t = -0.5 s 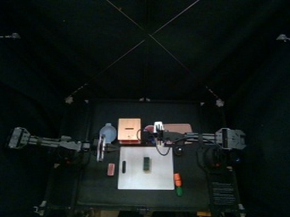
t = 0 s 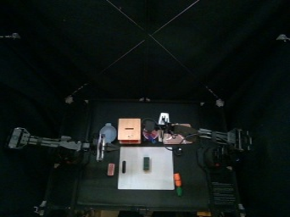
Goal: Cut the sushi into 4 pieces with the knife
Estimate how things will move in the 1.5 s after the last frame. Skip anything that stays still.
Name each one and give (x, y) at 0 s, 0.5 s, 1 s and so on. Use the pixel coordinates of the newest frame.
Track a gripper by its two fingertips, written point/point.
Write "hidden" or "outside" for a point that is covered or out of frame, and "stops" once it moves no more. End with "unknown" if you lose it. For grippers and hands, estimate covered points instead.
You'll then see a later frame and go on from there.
red plastic knife: (155, 135) (152, 140) (145, 144) (145, 144)
left gripper: (120, 148)/(120, 148) (118, 149)/(119, 142) (130, 151)/(130, 140) (136, 147)/(135, 139)
right gripper: (159, 136)/(159, 134) (161, 141)/(161, 139) (159, 146)/(159, 143) (159, 146)/(159, 144)

